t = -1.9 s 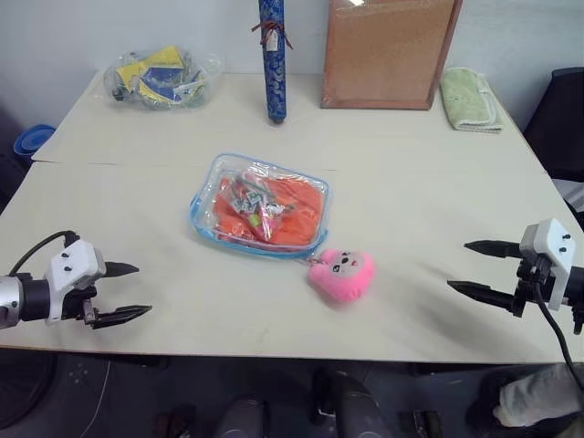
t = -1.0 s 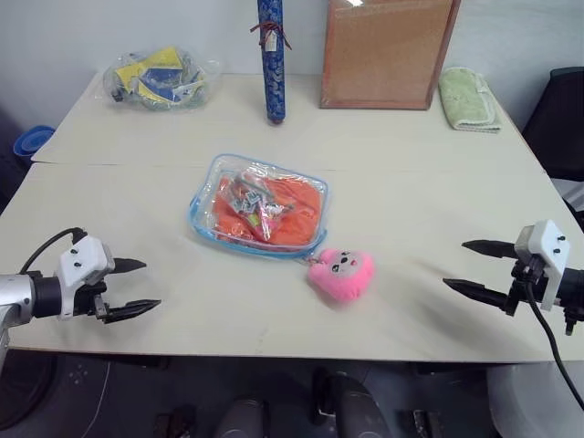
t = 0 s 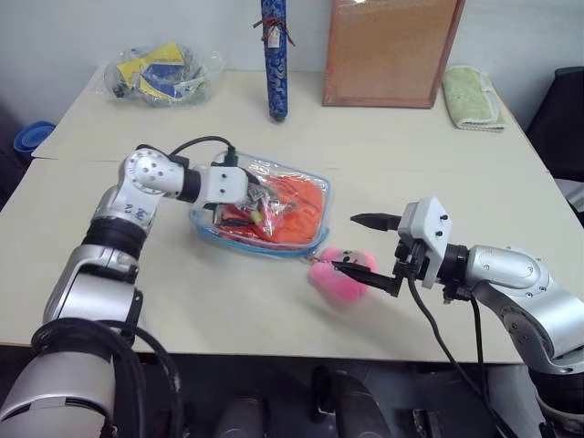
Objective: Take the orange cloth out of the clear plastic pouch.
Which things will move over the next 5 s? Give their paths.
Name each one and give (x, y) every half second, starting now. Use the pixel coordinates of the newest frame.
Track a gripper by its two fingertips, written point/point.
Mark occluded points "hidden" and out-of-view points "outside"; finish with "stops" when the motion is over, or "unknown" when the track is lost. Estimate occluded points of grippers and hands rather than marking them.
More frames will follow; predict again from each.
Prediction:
clear pouch with blue trim: (262, 206) (261, 206) (258, 205) (258, 205) (258, 205) (258, 205) (266, 213) (280, 226) (293, 238) (292, 234) (292, 233)
orange cloth: (267, 209) (267, 209) (266, 208) (266, 208) (266, 208) (266, 208) (272, 215) (282, 226) (293, 237) (294, 233) (294, 231)
pink plush keychain: (342, 275) (342, 275) (342, 275) (342, 275) (342, 275) (342, 275) (350, 281) (362, 292) (375, 303) stops
clear bag of colorful pens: (255, 203) (256, 197) (231, 188) (162, 217) (94, 245) (76, 255) stops
left gripper: (262, 184)/(253, 223) (268, 198)/(260, 217) (234, 195)/(233, 201) (164, 224)/(165, 229) (94, 252)/(97, 257) (148, 211)/(151, 245) (197, 215)/(196, 247) (224, 240)/(223, 259) (250, 266)/(249, 272) (250, 266)/(251, 273) (233, 262)/(236, 280)
right gripper: (349, 218)/(331, 263) (352, 220)/(331, 265) (346, 221)/(328, 266) (340, 229)/(328, 275) (333, 237)/(327, 283) (342, 235)/(334, 283) (357, 237)/(344, 283) (370, 242)/(354, 287) (383, 247)/(364, 290) (412, 266)/(383, 295) (408, 289)/(379, 308)

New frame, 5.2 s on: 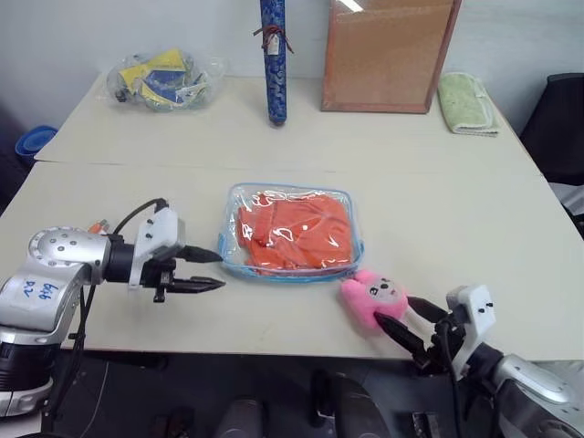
clear pouch with blue trim: (292, 233) (292, 233) (292, 233) (286, 234) (285, 232) (286, 232) (286, 231) (287, 231) (288, 230) (294, 230) (313, 233)
orange cloth: (294, 231) (294, 231) (294, 231) (291, 234) (289, 232) (289, 232) (289, 230) (290, 230) (291, 229) (297, 230) (316, 234)
pink plush keychain: (375, 298) (368, 297) (361, 294) (340, 287) (331, 291) (330, 293) (336, 300) (337, 305) (337, 305) (317, 297) (273, 279)
left gripper: (224, 258)/(226, 284) (240, 239)/(242, 265) (260, 231)/(260, 257) (281, 237)/(281, 262) (318, 258)/(314, 283) (330, 270)/(327, 293) (329, 292)/(327, 301) (327, 304)/(325, 307) (325, 304)/(323, 307) (306, 296)/(304, 299) (261, 280)/(260, 283)
right gripper: (401, 297)/(374, 313) (393, 294)/(378, 307) (385, 289)/(382, 302) (361, 278)/(365, 290) (344, 282)/(347, 287) (347, 278)/(350, 289) (370, 260)/(378, 294) (357, 247)/(365, 285) (334, 258)/(340, 276) (346, 267)/(348, 270) (370, 267)/(373, 271)

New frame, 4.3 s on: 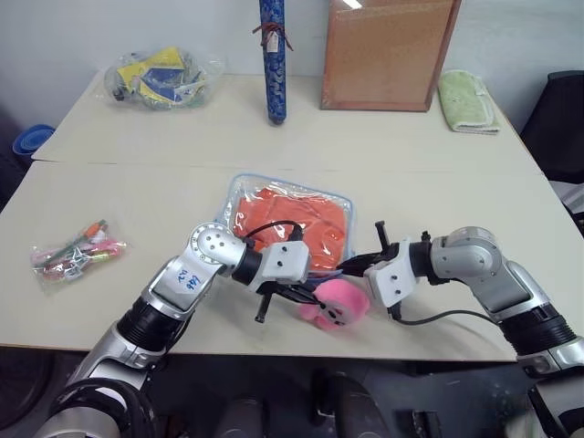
clear pouch with blue trim: (287, 229) (305, 232) (324, 234) (338, 237) (341, 238) (341, 239) (347, 238) (352, 237) (358, 232) (362, 228) (363, 226)
orange cloth: (289, 229) (308, 232) (327, 236) (341, 239) (344, 240) (344, 240) (347, 239) (351, 238) (356, 232) (361, 227) (362, 226)
pink plush keychain: (335, 304) (291, 286) (246, 269) (214, 262) (225, 262) (233, 262) (239, 261) (245, 261) (259, 262) (270, 263) (272, 263)
left gripper: (324, 303)/(322, 306) (279, 286)/(277, 289) (233, 270)/(233, 273) (202, 264)/(202, 266) (215, 228)/(219, 249) (252, 219)/(252, 258) (274, 232)/(274, 257) (295, 244)/(296, 256) (314, 244)/(315, 249) (325, 242)/(325, 246) (328, 241)/(329, 245)
right gripper: (336, 266)/(339, 270) (360, 267)/(363, 271) (385, 268)/(387, 271) (402, 269)/(405, 273) (399, 249)/(387, 275) (384, 245)/(363, 290) (378, 255)/(357, 301) (371, 265)/(351, 312) (368, 258)/(349, 288) (362, 248)/(345, 267) (356, 242)/(342, 260)

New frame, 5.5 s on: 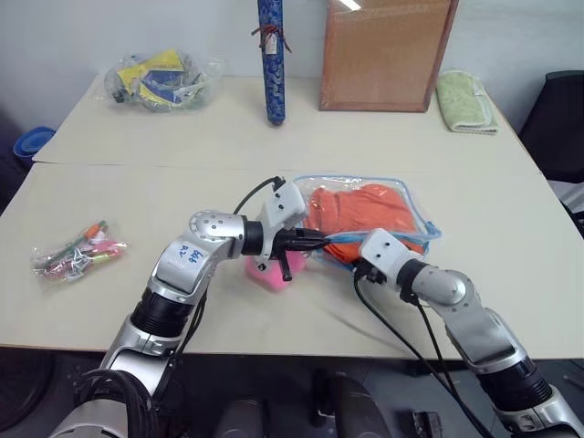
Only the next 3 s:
clear pouch with blue trim: (363, 224) (365, 224) (375, 228) (342, 206) (341, 214) (354, 230) (350, 229)
orange cloth: (360, 224) (368, 228) (356, 308) (426, 287) (498, 260) (508, 255) (505, 257)
pink plush keychain: (276, 261) (278, 261) (275, 249) (276, 248) (287, 275) (288, 288) (285, 287)
left gripper: (330, 238)/(331, 242) (329, 235)/(330, 238) (312, 210)/(313, 214) (286, 200)/(287, 205) (302, 231)/(302, 238) (286, 236)/(287, 253) (213, 214)/(220, 245)
right gripper: (347, 242)/(342, 248) (356, 256)/(353, 261) (365, 340)/(365, 346) (443, 306)/(442, 311) (500, 276)/(495, 283) (504, 272)/(488, 288) (582, 285)/(556, 309)

